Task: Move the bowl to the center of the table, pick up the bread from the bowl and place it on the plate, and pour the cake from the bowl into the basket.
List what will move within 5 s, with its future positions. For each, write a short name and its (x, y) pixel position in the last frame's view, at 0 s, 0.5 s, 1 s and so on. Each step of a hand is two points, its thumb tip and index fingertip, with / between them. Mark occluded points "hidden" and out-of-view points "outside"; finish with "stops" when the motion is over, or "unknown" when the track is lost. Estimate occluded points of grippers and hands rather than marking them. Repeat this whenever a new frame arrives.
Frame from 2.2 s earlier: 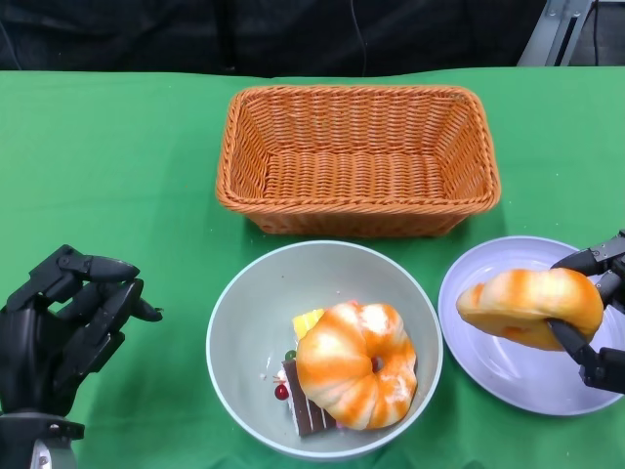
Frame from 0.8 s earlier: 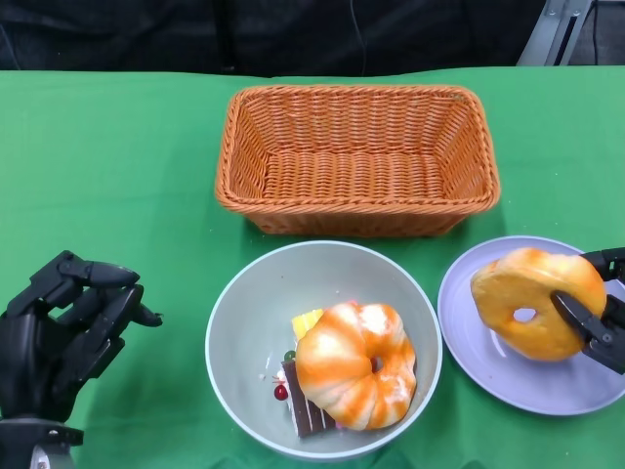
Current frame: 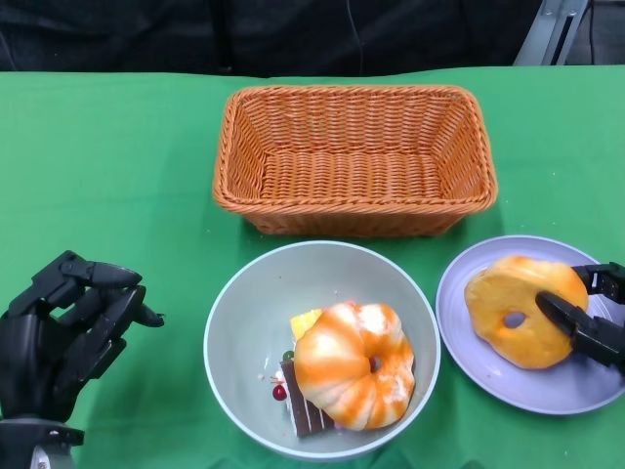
ring-shaped bread with flat yellow underside: (525, 312) (519, 309) (501, 298) (501, 299) (508, 291) (515, 292) stops
left robot hand: (144, 288)/(140, 278) (144, 288)/(140, 278) (145, 288)/(141, 278) (147, 288)/(144, 279) (147, 288)/(144, 279) (149, 290)/(146, 281) (152, 291)/(149, 282) (155, 292)/(153, 283) stops
right robot hand: (537, 296)/(563, 271) (536, 291)/(557, 266) (539, 297)/(547, 261) (532, 296)/(547, 249) (527, 279)/(547, 205) (473, 287)/(489, 183) (439, 312)/(430, 203) (410, 339)/(381, 236) (393, 353)/(348, 257) (387, 380)/(334, 299) (396, 402)/(339, 329)

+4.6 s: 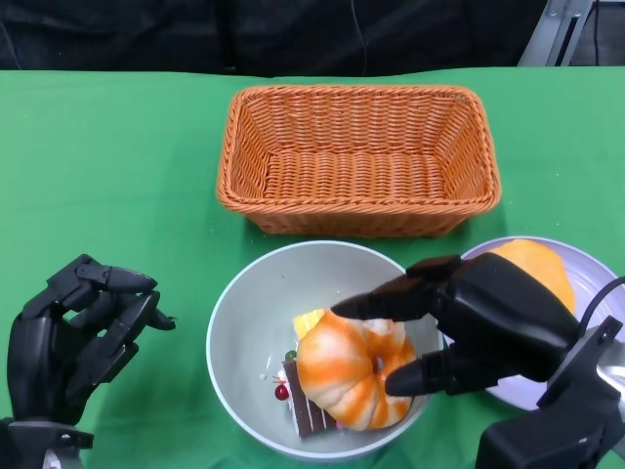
ring-shaped bread with orange stripes: (356, 365) (358, 365) (357, 363) (356, 367) (355, 368) (358, 365) (355, 367) (348, 370) (343, 372) (340, 374) (337, 378)
right robot hand: (386, 386)/(332, 309) (398, 405)/(340, 335) (400, 410)/(342, 340) (380, 386)/(328, 307) (382, 376)/(330, 297) (380, 382)/(326, 293) (373, 388)/(319, 296) (362, 391)/(309, 301) (355, 385)/(302, 307) (349, 377)/(297, 313) (344, 373)/(295, 320)

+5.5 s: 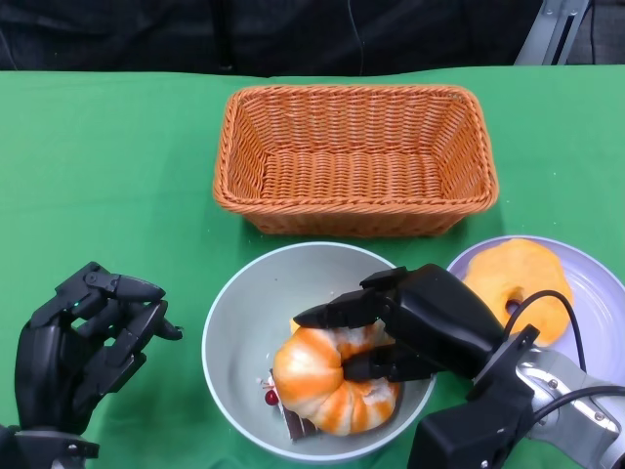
ring-shaped bread with orange stripes: (335, 375) (333, 355) (332, 312) (350, 294) (419, 262) (483, 263) (529, 291) (548, 318) (558, 341) (564, 347) (563, 342)
right robot hand: (343, 369)/(294, 320) (344, 351)/(298, 298) (348, 312)/(305, 251) (368, 298)/(331, 236) (435, 269)/(410, 197) (496, 271)/(481, 195) (540, 300)/(529, 230) (555, 324)/(548, 259) (562, 344)/(558, 284) (568, 347)/(567, 288) (569, 344)/(572, 277)

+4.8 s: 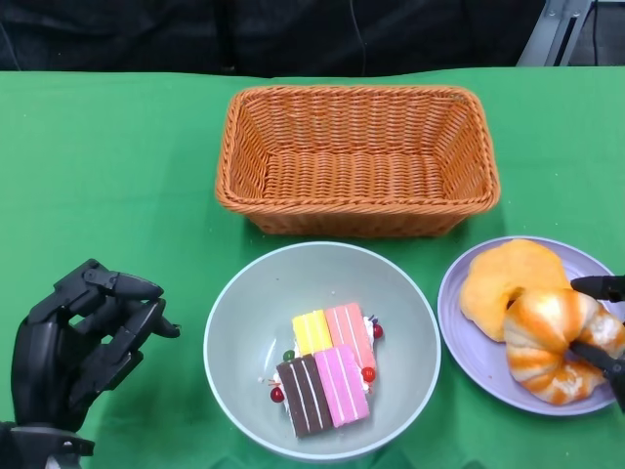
left robot hand: (164, 300)/(161, 291) (164, 303)/(161, 294) (164, 303)/(161, 294) (164, 303)/(161, 294) (161, 306)/(159, 297) (158, 311)/(156, 301) (161, 314)/(160, 304) (164, 317)/(163, 307) (189, 353)/(205, 319) (198, 383)/(227, 316) (197, 396)/(236, 308)
right robot hand: (570, 346)/(571, 283) (567, 339)/(574, 265) (559, 337)/(586, 243) (553, 335)/(597, 222) (568, 324)/(593, 258) (584, 309)/(584, 301) (544, 318)/(543, 310) (505, 327)/(501, 320) (496, 328)/(492, 321) (493, 326)/(489, 319) (488, 323)/(485, 316)

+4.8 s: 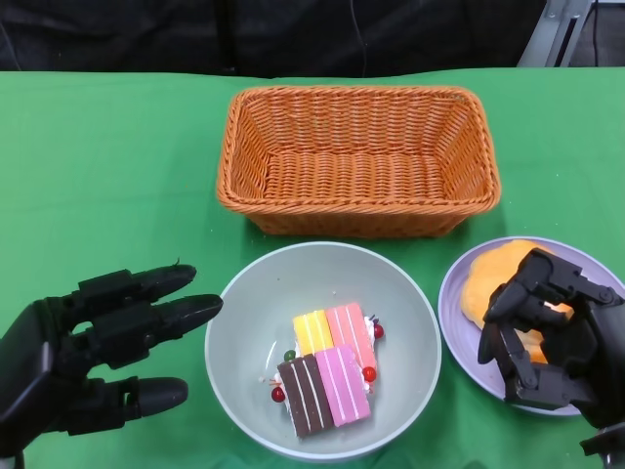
large grey bowl: (322, 352) (322, 352) (322, 352) (325, 351) (324, 351) (322, 351) (324, 350) (330, 346) (335, 343) (336, 351) (327, 338)
brown cake slice: (303, 396) (303, 396) (303, 396) (305, 395) (304, 396) (303, 396) (305, 395) (316, 390) (327, 386) (324, 392) (318, 383)
pink cake slice: (344, 386) (344, 386) (344, 386) (346, 384) (345, 384) (344, 384) (346, 383) (355, 377) (365, 371) (363, 378) (356, 367)
yellow cake slice: (312, 336) (312, 336) (312, 336) (313, 335) (312, 335) (311, 335) (312, 335) (321, 329) (329, 324) (330, 327) (321, 326)
salmon cake slice: (352, 337) (352, 337) (352, 337) (354, 335) (352, 335) (351, 335) (352, 334) (361, 327) (370, 320) (371, 325) (361, 322)
left robot hand: (186, 391)/(221, 302) (210, 404)/(257, 321) (218, 419)/(276, 360) (228, 424)/(287, 385) (236, 435)/(284, 415) (235, 439)/(281, 422) (238, 439)/(284, 420) (251, 442)/(296, 420) (265, 446)/(305, 428) (269, 449)/(298, 444) (266, 433)/(286, 421)

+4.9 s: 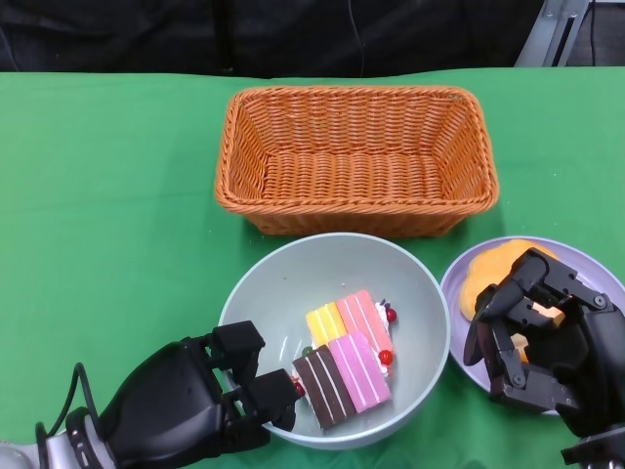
large grey bowl: (333, 341) (302, 324) (306, 314) (321, 297) (350, 267) (352, 243) (356, 216) (378, 174) (392, 152) (398, 134) (405, 129)
brown cake slice: (322, 387) (299, 368) (300, 358) (310, 341) (333, 310) (334, 284) (336, 256) (355, 213) (369, 191) (377, 172) (390, 164)
pink cake slice: (361, 371) (336, 348) (339, 337) (350, 318) (374, 286) (374, 260) (376, 233) (396, 190) (410, 166) (417, 147) (424, 139)
yellow cake slice: (326, 327) (301, 320) (306, 310) (321, 294) (348, 266) (348, 245) (349, 220) (369, 181) (379, 163) (383, 148) (388, 146)
salmon cake slice: (366, 325) (339, 310) (345, 299) (363, 282) (390, 251) (390, 228) (392, 205) (411, 165) (423, 145) (425, 129) (428, 127)
left robot hand: (270, 435)/(291, 426) (250, 426)/(265, 403) (247, 415)/(262, 393) (257, 403)/(267, 376) (278, 372)/(284, 342) (282, 349)/(288, 315) (284, 314)/(293, 279) (305, 272)/(313, 230) (322, 246)/(331, 201) (335, 225)/(346, 176) (347, 212)/(360, 160)
right robot hand: (481, 324)/(479, 318) (482, 327)/(481, 320) (482, 328)/(481, 321) (481, 328)/(479, 321) (471, 335)/(468, 328) (467, 337)/(463, 330) (458, 340)/(454, 333) (453, 342)/(449, 335) (449, 346)/(445, 339) (445, 349)/(441, 342) (445, 350)/(441, 343)

